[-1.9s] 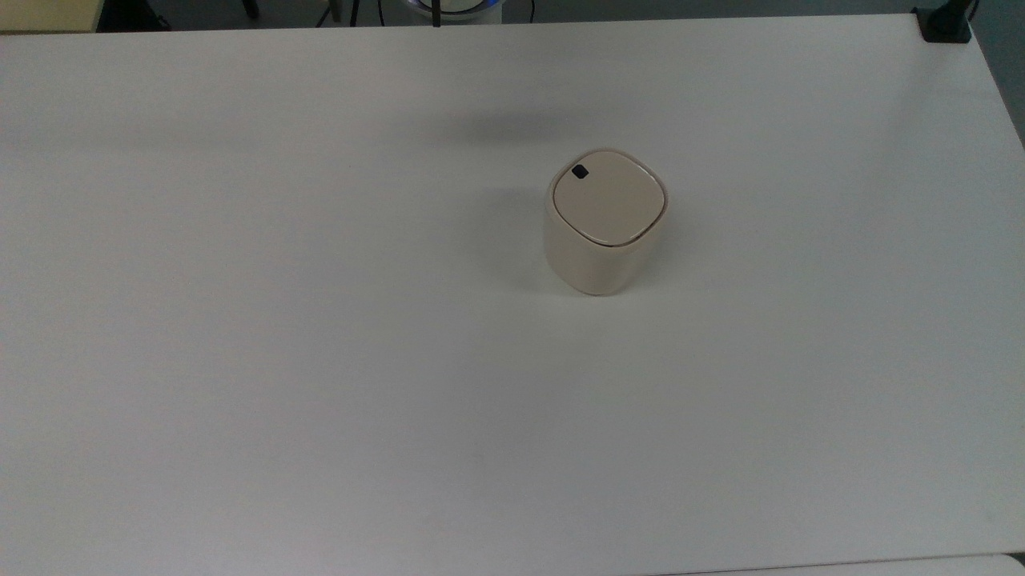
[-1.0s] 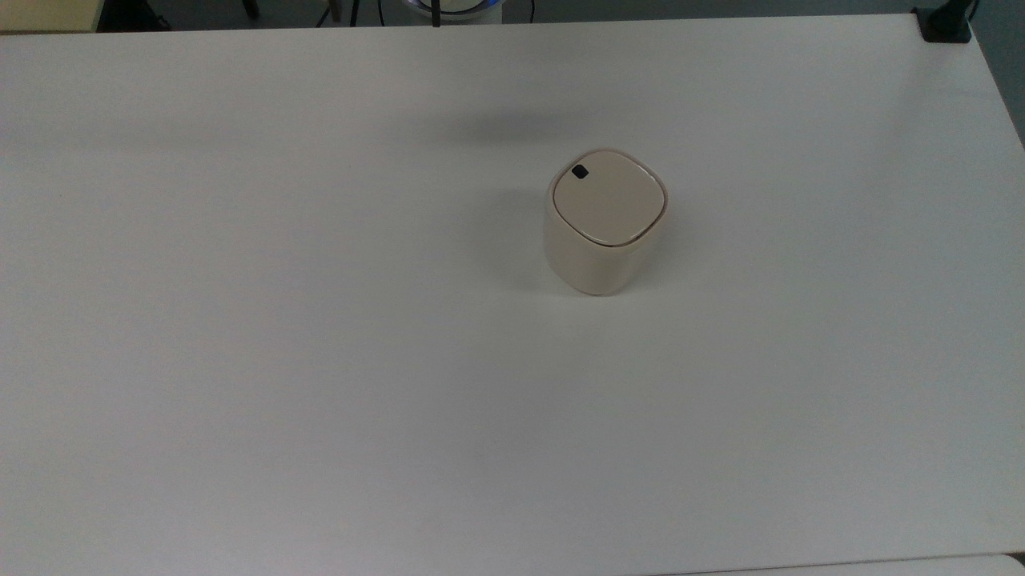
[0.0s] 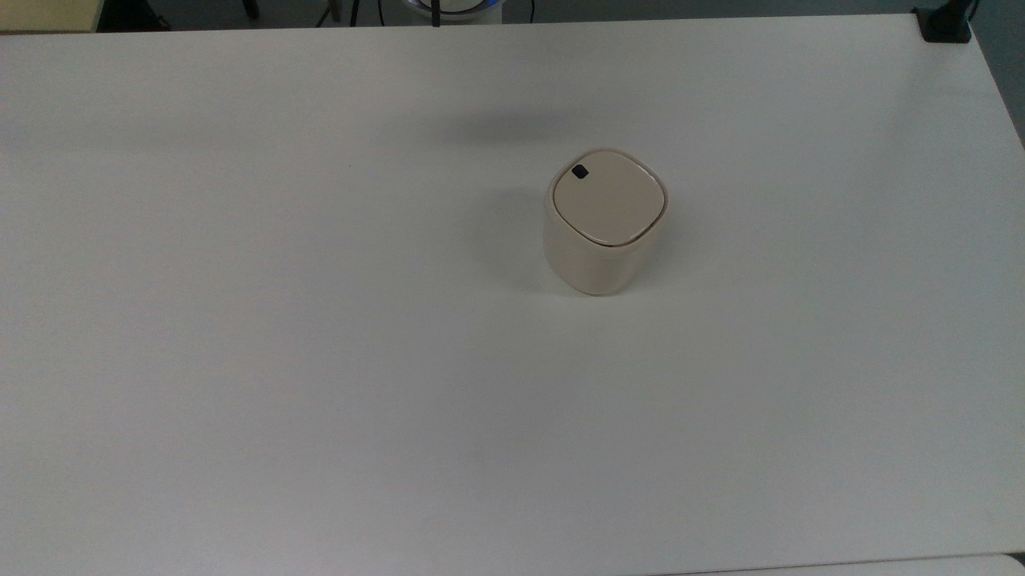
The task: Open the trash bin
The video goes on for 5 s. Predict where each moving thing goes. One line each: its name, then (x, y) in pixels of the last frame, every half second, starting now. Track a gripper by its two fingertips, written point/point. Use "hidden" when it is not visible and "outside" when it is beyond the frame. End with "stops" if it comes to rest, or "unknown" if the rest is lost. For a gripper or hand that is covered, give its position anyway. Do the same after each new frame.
gripper: (341, 16)/(431, 21) (339, 15)/(429, 21) (325, 6)/(416, 13) (325, 6)/(416, 13) (326, 6)/(417, 13) (326, 6)/(417, 13) (326, 6)/(417, 13) (326, 6)/(417, 13) (326, 6)/(417, 13) (343, 17)/(398, 18) (365, 20)/(376, 21)

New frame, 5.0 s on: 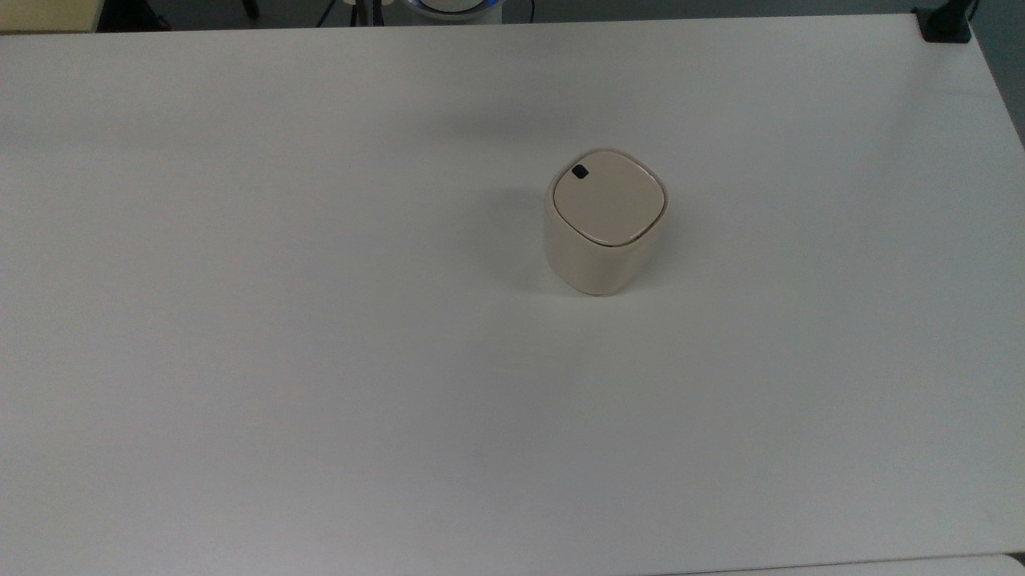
gripper: (364, 20)/(376, 21) (366, 21)/(377, 21) (391, 30)/(401, 29) (471, 69)/(480, 67) (549, 133)/(557, 130) (596, 164)/(603, 160) (604, 193)/(610, 189) (598, 191)/(605, 187) (478, 102)/(488, 100) (356, 18)/(385, 19) (325, 11)/(417, 14)

